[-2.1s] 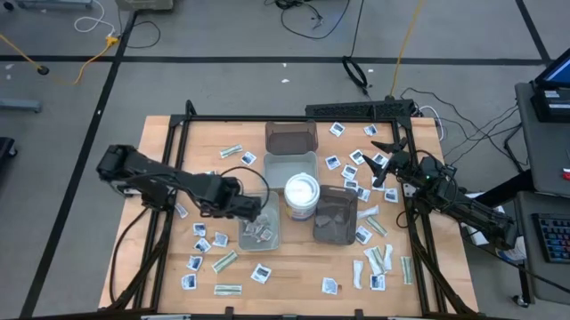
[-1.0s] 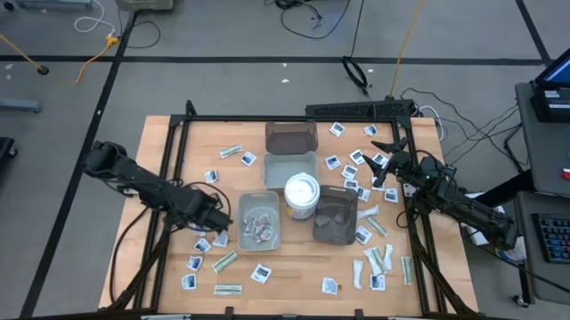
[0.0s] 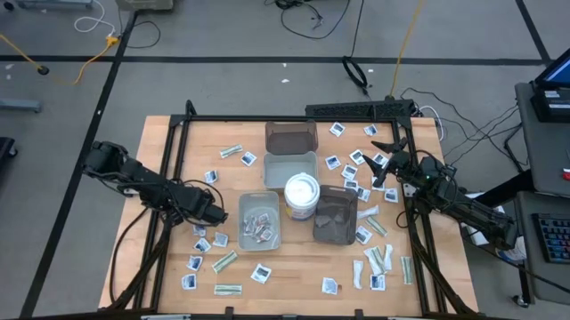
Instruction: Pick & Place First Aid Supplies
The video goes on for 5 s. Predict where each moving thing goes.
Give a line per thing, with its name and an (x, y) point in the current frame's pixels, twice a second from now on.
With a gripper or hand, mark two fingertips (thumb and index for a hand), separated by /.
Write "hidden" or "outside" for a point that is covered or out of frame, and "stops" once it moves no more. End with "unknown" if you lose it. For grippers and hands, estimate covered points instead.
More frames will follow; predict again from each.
robot's left gripper: (178, 215)/(191, 207) (182, 215)/(195, 207) (187, 213)/(193, 209) (191, 210)/(193, 209) (192, 211)/(194, 210) (187, 207)/(195, 204) (183, 205)/(192, 200) (187, 205)/(195, 201) (199, 205)/(199, 205) (210, 209)/(210, 209) (224, 208)/(224, 208)

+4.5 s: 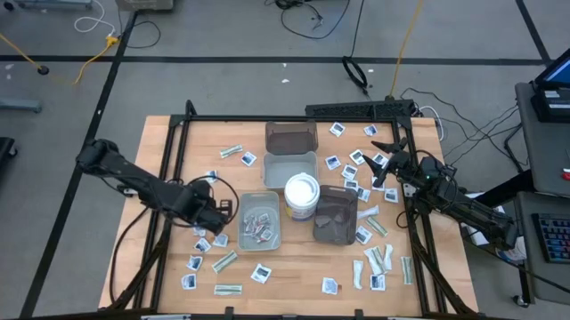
robot's left gripper: (210, 209)/(210, 209) (224, 208)/(224, 208) (252, 209)/(252, 209) (259, 220)/(259, 220) (251, 220)/(261, 223) (248, 230)/(253, 243) (224, 258)/(227, 271) (219, 264)/(223, 275) (225, 262)/(229, 271) (223, 263)/(223, 264) (201, 254)/(201, 254)

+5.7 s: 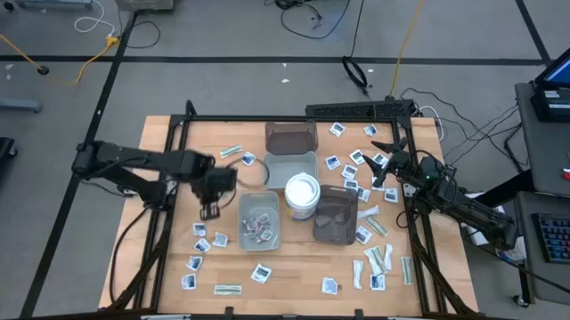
robot's left gripper: (213, 200)/(213, 200) (226, 172)/(226, 172) (270, 159)/(270, 159) (279, 168)/(279, 169) (274, 158)/(275, 170) (265, 171)/(265, 185) (235, 224)/(232, 239) (218, 258)/(214, 274) (225, 278)/(222, 295) (231, 280)/(229, 295) (232, 287)/(232, 288)

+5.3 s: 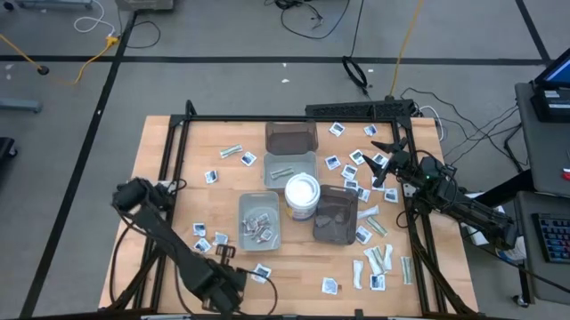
human hand: outside outside outside outside outside outside outside outside (244, 316)/(224, 300) (234, 304)/(211, 288) (220, 302)/(195, 288)
robot's left gripper: (226, 276)/(226, 276) (215, 254)/(215, 254) (239, 201)/(239, 201) (248, 165)/(248, 165) (274, 160)/(274, 160) (275, 168)/(275, 168) (276, 163)/(276, 173) (267, 145)/(268, 158) (260, 135)/(262, 146) (247, 124)/(252, 133) (237, 127)/(242, 137)

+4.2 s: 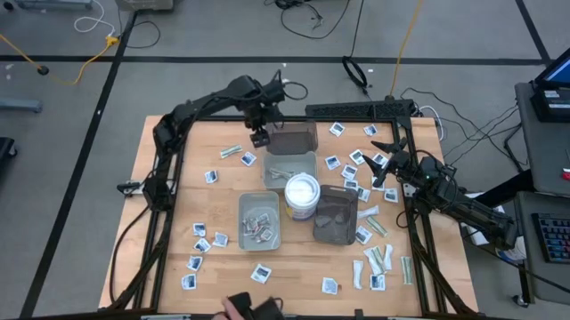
human hand: (244, 316)/(224, 300) (227, 296)/(202, 280) (215, 306)/(190, 293) (202, 316)/(179, 305) (195, 318)/(173, 311) (192, 318)/(172, 314) outside outside outside outside outside
robot's left gripper: (255, 130)/(258, 141) (243, 122)/(249, 130) (232, 131)/(237, 141) (227, 142)/(232, 152) (231, 147)/(235, 157) (231, 151)/(234, 157) (226, 145)/(226, 145) (222, 144)/(222, 144) (245, 157)/(245, 157) (258, 169)/(258, 169) (277, 160)/(277, 160)

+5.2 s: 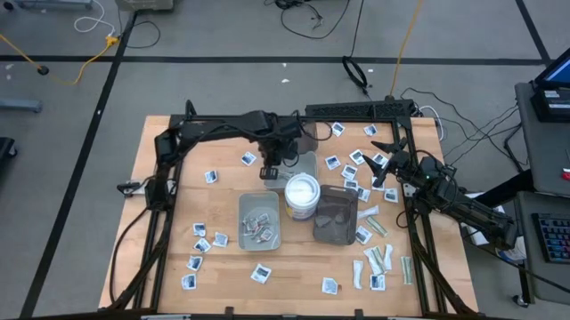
human hand: outside outside outside outside outside (224, 303)/(199, 290) (227, 308)/(202, 296) (227, 317)/(207, 310) (221, 318)/(203, 316) outside outside
robot's left gripper: (277, 164)/(277, 164) (280, 168)/(280, 170) (281, 158)/(280, 169) (267, 146)/(272, 157) (266, 136)/(268, 147) (238, 118)/(243, 124) (237, 138)/(242, 142) (240, 149)/(250, 157) (244, 156)/(252, 165) (245, 152)/(250, 157) (243, 150)/(243, 151)

